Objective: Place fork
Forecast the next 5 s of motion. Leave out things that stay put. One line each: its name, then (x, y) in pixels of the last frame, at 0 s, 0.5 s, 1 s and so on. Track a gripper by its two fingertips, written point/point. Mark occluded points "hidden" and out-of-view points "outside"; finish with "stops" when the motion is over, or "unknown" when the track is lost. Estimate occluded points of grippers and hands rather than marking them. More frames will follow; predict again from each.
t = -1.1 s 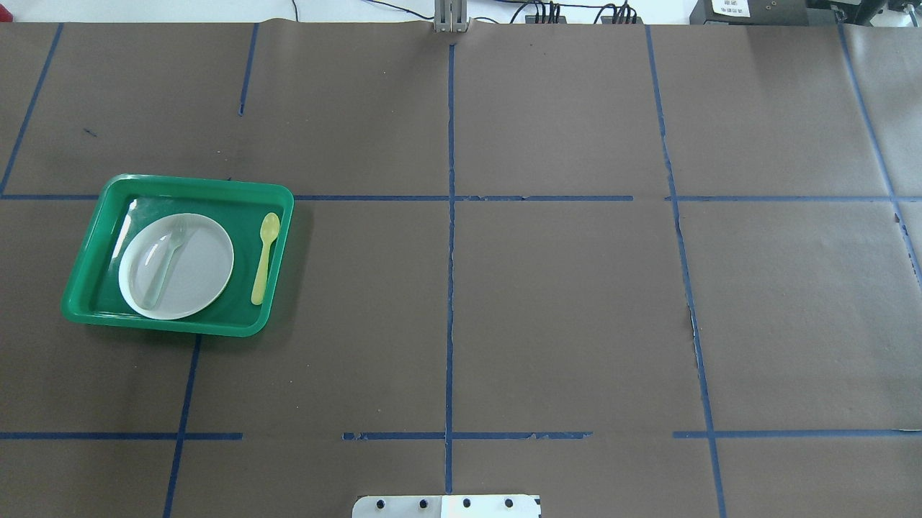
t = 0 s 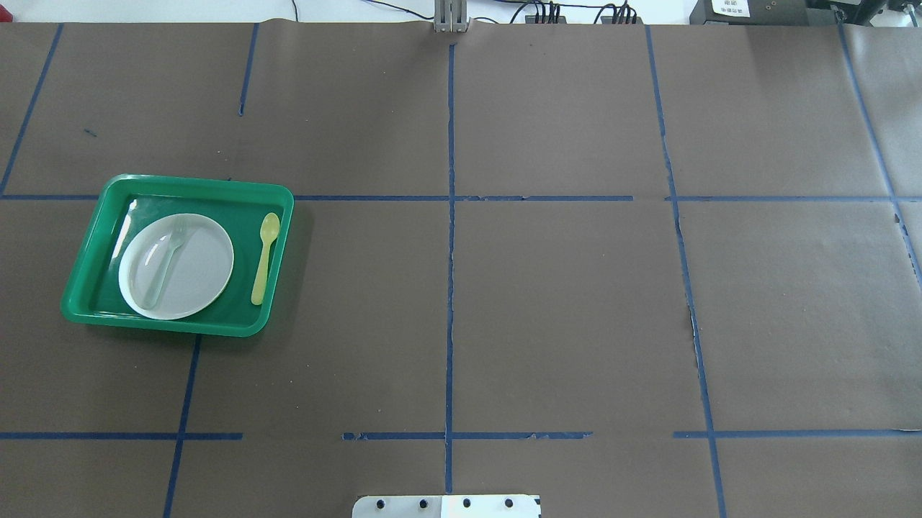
pale green plastic fork: (164, 266) (164, 266) (164, 266) (164, 266) (164, 266) (164, 266) (164, 266) (162, 264) (133, 260) (105, 255) (105, 256)
robot's left gripper: outside (46, 202)/(104, 212) (112, 234)/(164, 243) (135, 242)/(185, 251) (138, 248)/(187, 258) (146, 254)/(187, 262) (158, 259)/(180, 264) (165, 259)/(174, 261) (130, 254)/(138, 255) (100, 249)/(109, 250) (89, 249)/(115, 252)

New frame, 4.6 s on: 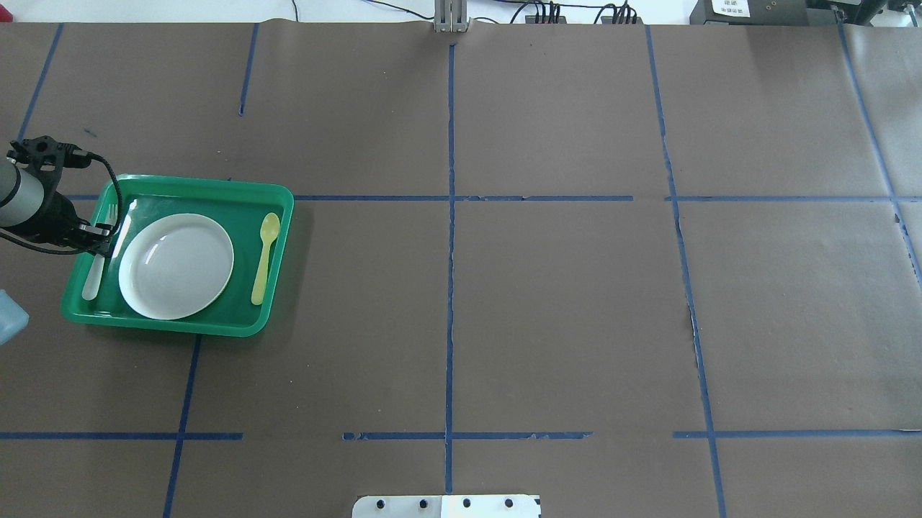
robot's left gripper: (99, 249)/(108, 251) (87, 248)/(117, 252) (35, 196)/(90, 206) outside outside outside outside outside outside stops

